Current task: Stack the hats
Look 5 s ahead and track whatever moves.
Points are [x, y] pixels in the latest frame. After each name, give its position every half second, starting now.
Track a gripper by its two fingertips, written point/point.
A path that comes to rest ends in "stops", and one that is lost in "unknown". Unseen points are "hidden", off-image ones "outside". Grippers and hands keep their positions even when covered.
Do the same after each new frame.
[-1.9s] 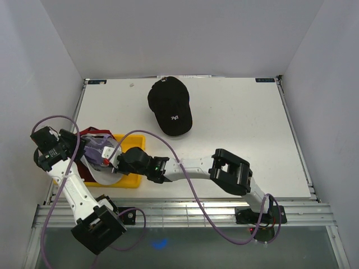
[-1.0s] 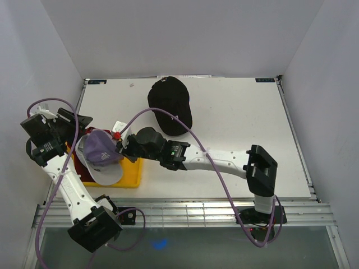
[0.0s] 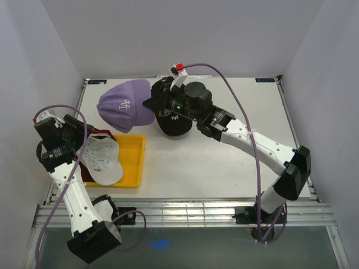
purple LA cap: [126, 105] [153, 65] [168, 58] [169, 76] [169, 86] [170, 96] [170, 102] [170, 104] [169, 106] stops
robot's left gripper: [85, 136]/[92, 126] [101, 143]/[109, 135] [109, 148]/[117, 140] [110, 146]/[119, 139] stops
robot's right gripper: [144, 102]/[144, 102] [169, 68]/[169, 68] [182, 67]/[182, 67] [185, 84]/[185, 84] [183, 97]/[183, 97] [184, 109]/[184, 109] [182, 117]/[182, 117] [182, 122]/[182, 123] [181, 124]/[181, 124] [180, 126]/[180, 127] [176, 133]/[176, 136]

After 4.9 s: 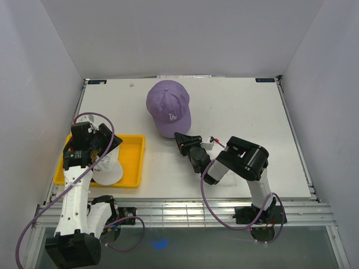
white NY cap: [102, 160] [102, 160] [102, 160] [102, 160] [102, 160] [102, 160] [104, 160] [108, 156] [108, 152] [109, 151] [110, 148]
robot's left gripper: [113, 146]/[121, 140] [112, 147]/[121, 140] [110, 147]/[120, 139] [95, 153]/[105, 143] [82, 161]/[92, 148] [79, 160]/[89, 149] [86, 167]/[93, 158] [94, 162]/[94, 162] [94, 152]/[94, 152] [98, 153]/[98, 153] [100, 153]/[100, 153]
robot's right gripper: [176, 133]/[176, 136] [174, 135]/[175, 140] [177, 144]/[180, 150] [172, 155]/[179, 158] [160, 152]/[167, 150] [163, 157]/[170, 154] [164, 159]/[170, 156] [163, 157]/[168, 154] [137, 157]/[142, 150] [114, 167]/[120, 158] [103, 169]/[110, 158]

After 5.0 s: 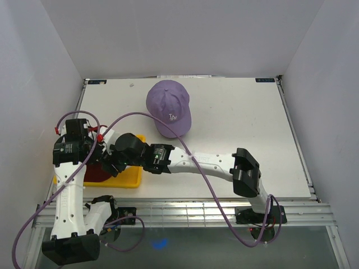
white NY cap: [110, 148] [112, 146] [115, 147] [113, 150] [112, 152] [116, 149] [131, 123] [153, 74] [167, 76] [172, 78] [170, 86]
robot's left gripper: [100, 153]/[100, 153] [102, 154]/[102, 154] [105, 153]/[105, 153] [106, 152]/[106, 152] [101, 147]/[110, 137] [91, 119]/[100, 107] [89, 104]/[98, 94] [99, 127]/[108, 118] [112, 138]/[120, 130] [115, 141]/[124, 133] [115, 142]/[124, 135]
robot's right gripper: [102, 169]/[109, 158] [104, 165]/[110, 156] [110, 166]/[115, 158] [113, 159]/[113, 159] [116, 158]/[116, 158] [121, 151]/[121, 151] [140, 122]/[140, 122] [169, 70]/[169, 71] [190, 76]/[190, 76] [195, 83]/[194, 83] [187, 94]/[187, 94]

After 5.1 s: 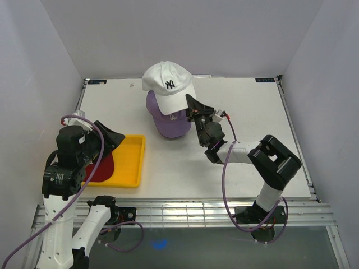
white NY cap: [169, 87] [169, 94] [169, 98] [169, 103] [169, 106] [168, 108] stops
robot's left gripper: [115, 142]/[124, 135] [115, 143]/[124, 136] [115, 144]/[124, 137] [115, 145]/[124, 138] [115, 146]/[124, 139] stops
robot's right gripper: [187, 95]/[187, 95] [186, 105]/[186, 105] [184, 110]/[184, 110] [186, 116]/[186, 116] [185, 118]/[185, 118] [186, 119]/[186, 119] [185, 120]/[185, 120] [186, 121]/[186, 121] [186, 120]/[186, 120] [185, 119]/[185, 122] [185, 122]/[185, 126]

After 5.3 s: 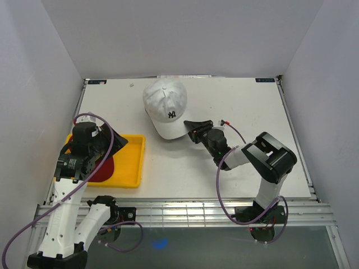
robot's left gripper: [117, 148]/[127, 140] [117, 148]/[127, 140] [117, 148]/[127, 140] [118, 146]/[128, 138] [114, 143]/[124, 134] [116, 105]/[127, 97] [88, 138]/[98, 126] [78, 166]/[89, 152] [62, 163]/[72, 148] [73, 162]/[81, 151] [76, 165]/[84, 155]
robot's right gripper: [185, 122]/[185, 126] [182, 120]/[183, 124] [182, 120]/[184, 125] [184, 133]/[189, 140] [188, 132]/[193, 139] [184, 108]/[192, 110] [162, 122]/[169, 120] [154, 141]/[161, 137] [158, 147]/[166, 143] [159, 150]/[166, 145] [159, 150]/[166, 146]

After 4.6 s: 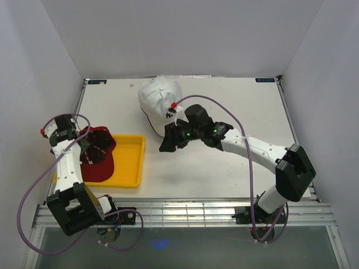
dark red cap: [95, 154] [97, 154] [97, 154] [99, 154] [102, 153] [103, 147] [101, 140] [103, 134] [105, 132] [109, 133] [105, 138]
robot's left gripper: [74, 162]/[82, 152] [76, 165]/[84, 155] [73, 166]/[83, 154] [77, 166]/[86, 155] [84, 159]/[85, 157] [88, 153]/[88, 152] [88, 142]/[89, 142] [92, 138]/[92, 138] [94, 139]/[94, 138] [96, 140]/[96, 140] [96, 140]/[96, 140]
robot's right gripper: [159, 150]/[166, 145] [159, 150]/[166, 146] [160, 151]/[167, 147] [160, 152]/[167, 147] [161, 153]/[168, 149] [160, 156]/[167, 151] [145, 161]/[151, 152] [123, 163]/[128, 149] [112, 170]/[118, 153] [111, 166]/[117, 150] [114, 154]/[114, 154]

